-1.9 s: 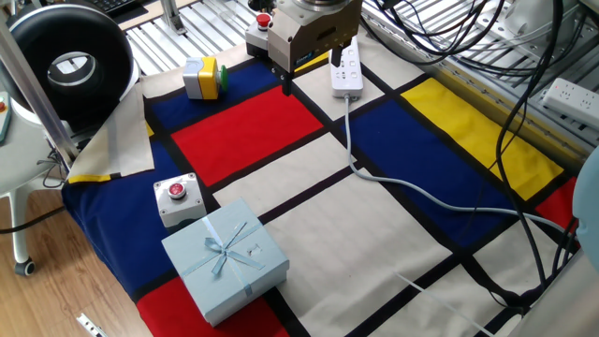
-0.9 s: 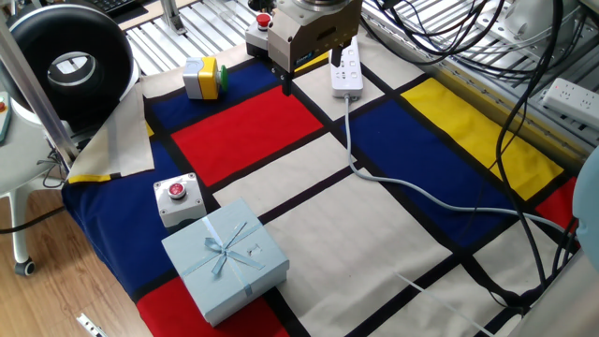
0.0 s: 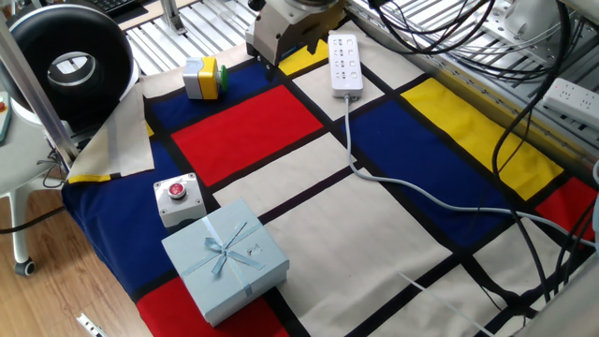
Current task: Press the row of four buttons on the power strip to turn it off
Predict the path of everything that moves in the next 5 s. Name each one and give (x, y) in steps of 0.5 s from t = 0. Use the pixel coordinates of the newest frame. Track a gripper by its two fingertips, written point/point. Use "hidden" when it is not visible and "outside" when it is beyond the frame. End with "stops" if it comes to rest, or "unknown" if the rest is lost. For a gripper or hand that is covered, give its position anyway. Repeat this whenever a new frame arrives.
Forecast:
robot gripper: (269, 80)/(312, 54) (272, 75)/(308, 53) (283, 80)/(311, 64) (288, 81)/(308, 71) (290, 82)/(302, 76) (291, 87)/(295, 85) (291, 89)/(295, 87) (284, 91)/(287, 89) (279, 91)/(283, 89) (276, 89)/(280, 87) (280, 92)/(284, 91)

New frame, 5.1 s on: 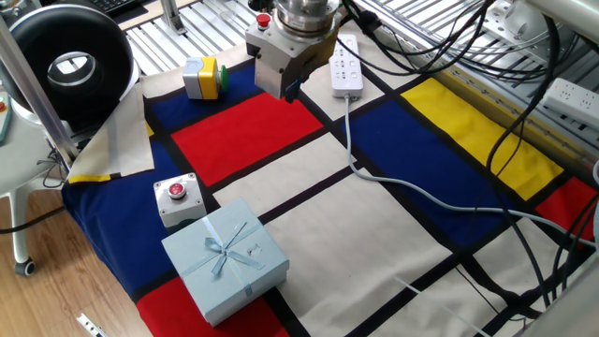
robot gripper: (281, 94)/(285, 92) (288, 93)/(292, 91) (302, 71)/(305, 69) (316, 57)/(319, 56) (318, 56)/(321, 56) (320, 56)/(323, 55) (326, 53)/(328, 52) (333, 46)/(336, 46) (339, 44)/(342, 44) (336, 55)/(339, 55) (335, 70)/(338, 70)

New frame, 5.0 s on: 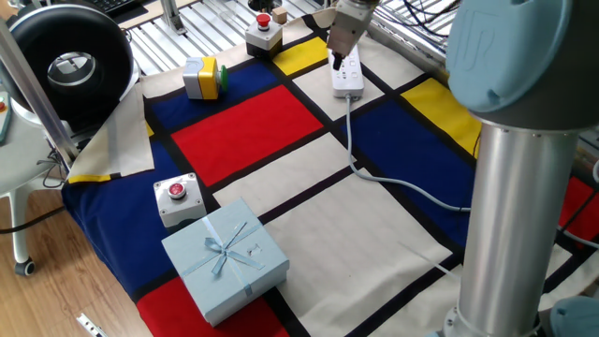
robot gripper: (335, 70)/(338, 70) (339, 76)/(341, 76) (342, 80)/(345, 80) (343, 84)/(346, 84) (343, 88)/(346, 88) (343, 90)/(346, 90) stops

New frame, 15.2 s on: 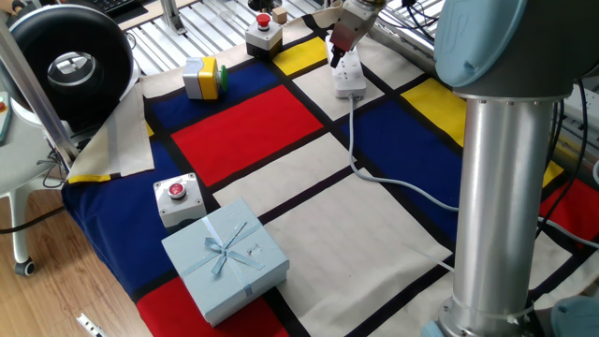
robot gripper: (331, 67)/(334, 67) (332, 67)/(334, 67) (332, 66)/(335, 66) (332, 66)/(335, 66) (331, 60)/(334, 60) (331, 57)/(334, 57) (331, 57)/(334, 57) (330, 58)/(333, 58) (331, 59)/(334, 59) (329, 56)/(332, 56) (327, 51)/(329, 51)

